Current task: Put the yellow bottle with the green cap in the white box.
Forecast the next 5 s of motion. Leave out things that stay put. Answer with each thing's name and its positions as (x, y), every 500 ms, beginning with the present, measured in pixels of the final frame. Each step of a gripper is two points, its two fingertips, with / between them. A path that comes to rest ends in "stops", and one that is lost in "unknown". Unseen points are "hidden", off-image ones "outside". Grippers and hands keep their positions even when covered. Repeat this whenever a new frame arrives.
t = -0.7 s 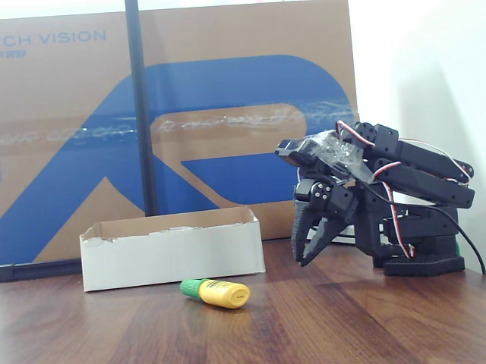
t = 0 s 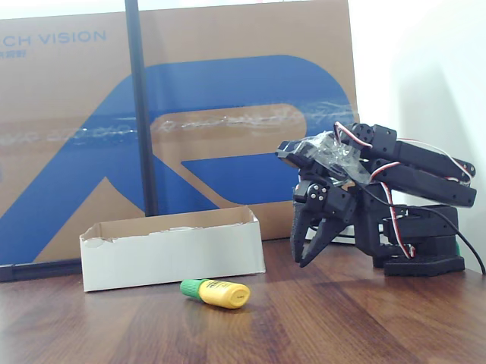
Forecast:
yellow bottle with green cap: (217, 293) (217, 293) (217, 293) (217, 293) (217, 293) (217, 293) (226, 288) (241, 281) (243, 257) (231, 221) (211, 179)
black robot gripper: (297, 262)/(301, 267) (283, 251)/(288, 255) (269, 239)/(274, 244) (252, 235)/(259, 240) (226, 263)/(242, 265) (205, 272)/(243, 279) (210, 282)/(248, 288) (232, 292)/(257, 294) (235, 276)/(254, 275) (219, 236)/(237, 238) (194, 188)/(212, 197)

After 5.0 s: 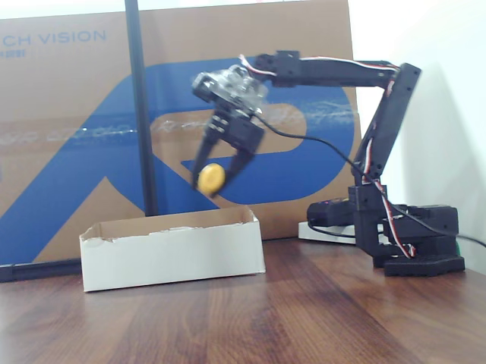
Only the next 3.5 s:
black robot gripper: (194, 188)/(212, 197) (184, 189)/(205, 199) (175, 190)/(199, 202) (209, 216)/(225, 225) (243, 242)/(252, 248) (268, 258)/(272, 262) (279, 259)/(284, 264) (291, 260)/(295, 265)

